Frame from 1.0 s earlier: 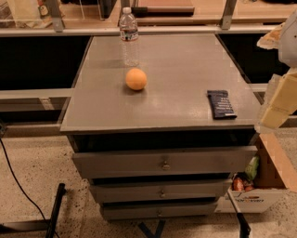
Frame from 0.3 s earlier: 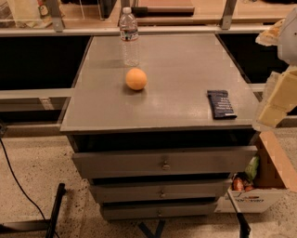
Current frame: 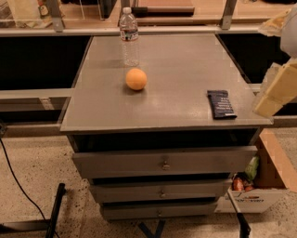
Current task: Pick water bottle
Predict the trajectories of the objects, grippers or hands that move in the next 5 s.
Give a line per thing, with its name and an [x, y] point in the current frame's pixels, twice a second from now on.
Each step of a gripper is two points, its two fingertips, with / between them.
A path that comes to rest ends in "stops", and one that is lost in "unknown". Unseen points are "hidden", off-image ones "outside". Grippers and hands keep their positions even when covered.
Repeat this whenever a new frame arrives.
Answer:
robot gripper: [255, 110]/[259, 30] [235, 92]/[250, 10] [218, 73]/[234, 1] [204, 66]/[225, 4] [189, 61]/[214, 5] [178, 59]/[206, 5] [177, 59]/[207, 6] [171, 56]/[205, 9] [168, 54]/[201, 13] [164, 52]/[194, 14] [159, 50]/[187, 14]

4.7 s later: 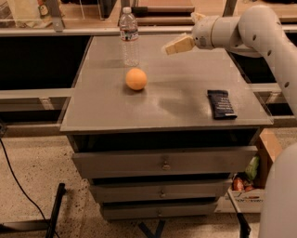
robot gripper: [163, 51]/[192, 14] [157, 49]/[184, 14] [150, 49]/[175, 16] [146, 50]/[170, 18] [144, 51]/[168, 20] [139, 50]/[162, 20] [132, 50]/[154, 20] [127, 49]/[148, 21] [123, 50]/[144, 21] [122, 48]/[141, 23] [122, 44]/[135, 27]

